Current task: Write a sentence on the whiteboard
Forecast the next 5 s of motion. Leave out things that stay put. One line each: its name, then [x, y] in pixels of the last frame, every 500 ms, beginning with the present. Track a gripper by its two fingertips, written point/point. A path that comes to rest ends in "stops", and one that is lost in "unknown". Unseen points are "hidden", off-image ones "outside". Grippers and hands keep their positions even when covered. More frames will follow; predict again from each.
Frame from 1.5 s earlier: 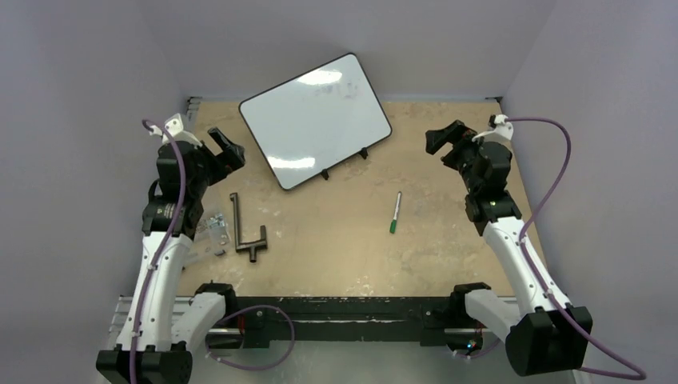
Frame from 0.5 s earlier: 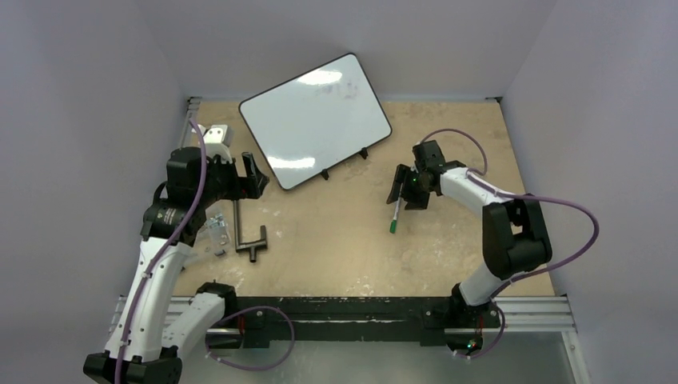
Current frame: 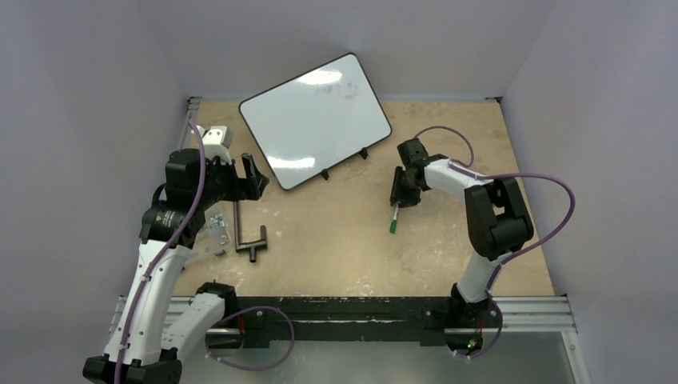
white marker pen: [397, 208] [387, 197] [376, 186] [378, 175] [383, 164] [388, 158] [389, 165] [385, 171] [383, 169] [381, 167] [394, 164]
green marker cap: [393, 226] [381, 217] [369, 209] [368, 197] [369, 184] [370, 177] [367, 179] [360, 180] [352, 179] [344, 178] [334, 184]
robot's left gripper: [239, 177]/[267, 179] [248, 180]/[275, 185] [280, 182]/[302, 193] [340, 189]/[355, 203] [367, 181]/[376, 190] [372, 179]/[374, 180] [371, 183]/[372, 184] [365, 182]/[366, 184] [363, 183]/[364, 185] [351, 179]/[352, 181] [337, 184]/[339, 185]
robot's right gripper: [393, 203]/[400, 205] [390, 201]/[391, 201] [375, 178]/[376, 179] [383, 163]/[383, 164] [386, 158]/[387, 159] [387, 154]/[387, 155] [374, 164]/[376, 165] [368, 173]/[369, 171] [367, 174]/[367, 173] [369, 165]/[370, 166] [386, 162]/[387, 163]

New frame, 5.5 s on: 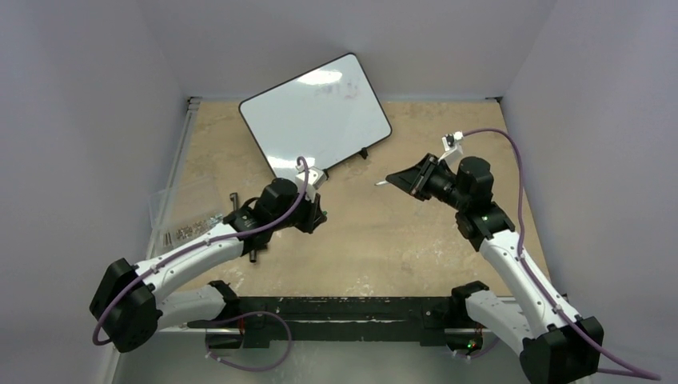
green marker cap: [322, 214] hidden [336, 243] [337, 250] stops
black-framed whiteboard: [315, 121] [315, 121] [315, 121] [315, 121] [315, 121] [315, 121] [315, 121] [315, 121] [315, 121] [315, 123] [332, 137]
robot's left gripper: [324, 216]/[326, 217] [329, 215]/[331, 216] [323, 213]/[337, 219] [305, 164]/[323, 170] [265, 103]/[283, 104] [272, 84]/[284, 85] [257, 82]/[266, 81] [265, 89]/[270, 87] [266, 98]/[270, 96] [268, 102]/[271, 101] [287, 116]/[291, 116]
robot's right gripper: [388, 176]/[390, 177] [388, 178]/[390, 179] [388, 179]/[390, 180] [388, 180]/[390, 181] [387, 186]/[389, 186] stops

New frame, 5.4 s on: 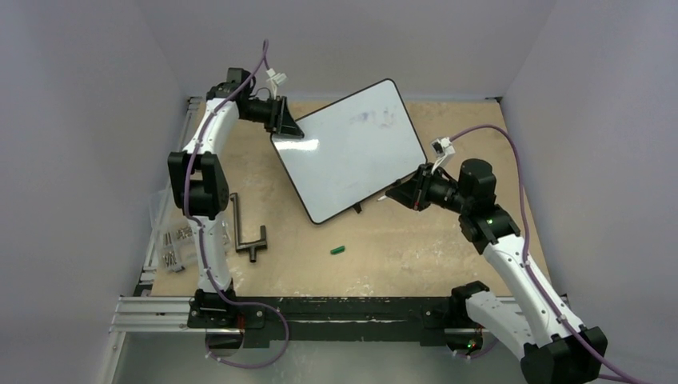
robot's left gripper: [301, 134]/[304, 134] [294, 132]/[306, 133] [273, 127]/[291, 125] [257, 148]/[274, 141] [260, 82]/[273, 80] [294, 124]/[301, 121] [302, 125]/[307, 123] [305, 129]/[308, 128] [309, 127]/[309, 127] [311, 128]/[311, 128] [314, 132]/[314, 132]

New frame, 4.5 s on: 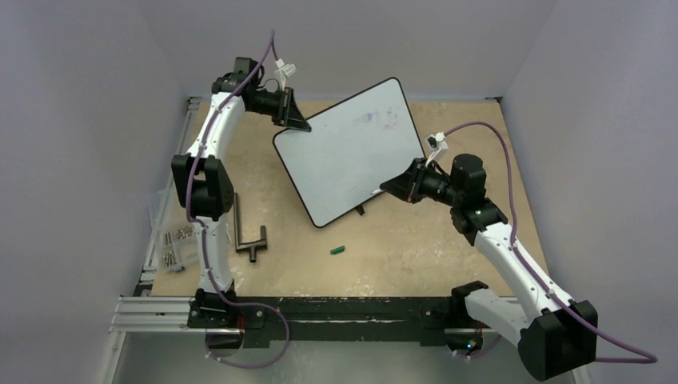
white marker pen: [390, 187] [389, 186] [366, 181] [353, 176] [346, 172] [341, 168] [336, 163] [327, 151] [323, 146] [324, 150] [332, 168]
robot's right gripper: [382, 184]/[384, 184] [380, 183]/[381, 183] [356, 179]/[357, 178] [338, 174]/[340, 172] [334, 164]/[336, 162] [329, 162]/[331, 160] [324, 158]/[326, 156] [313, 143]/[315, 140] [311, 139]/[313, 137] [311, 142]/[314, 140] [322, 169]/[324, 167]

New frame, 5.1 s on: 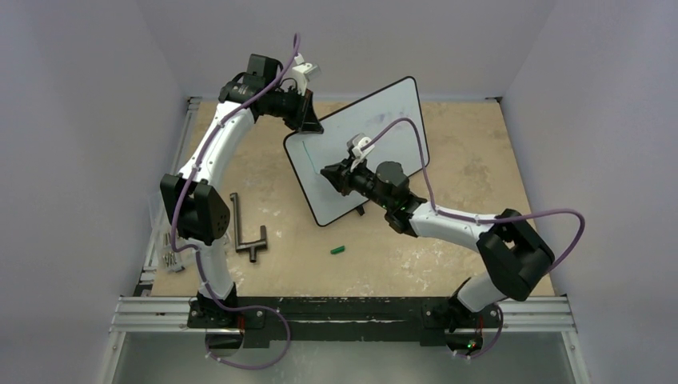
white marker pen: [335, 174] [331, 154] [328, 149] [327, 147] [325, 155] [332, 158] [339, 161] [341, 157] [338, 154] [335, 145] [336, 146]
robot's right gripper: [322, 169]/[325, 167] [318, 148]/[320, 146] [317, 142]/[319, 140] [316, 140]/[318, 139] [313, 149]/[315, 147] [316, 152]/[318, 151] [326, 154]/[328, 153] [328, 150]/[331, 149] [326, 148]/[329, 146] [324, 138]/[326, 136] [324, 137]/[326, 136]

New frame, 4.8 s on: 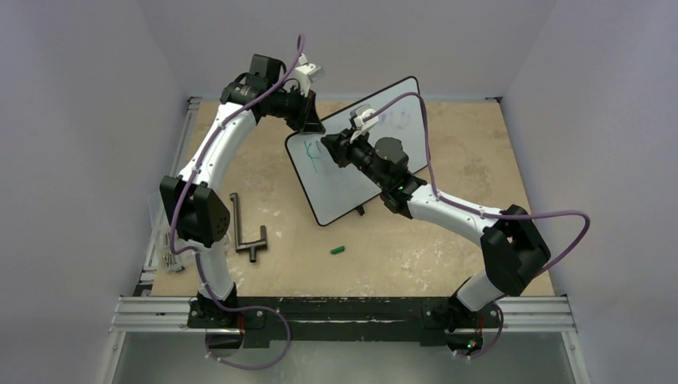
white marker pen: [335, 144] [339, 151] [342, 151] [344, 147] [346, 142] [342, 141] [340, 148] [347, 155] [356, 150] [358, 142] [360, 140]
robot's right gripper: [324, 137]/[326, 136] [327, 143]/[329, 142] [328, 147]/[331, 146] [327, 149]/[329, 148] [335, 135]/[338, 134] [328, 132]/[331, 131] [325, 139]/[327, 138] [332, 151]/[335, 150] [346, 148]/[348, 147] [347, 135]/[350, 134] [350, 134]/[353, 133]

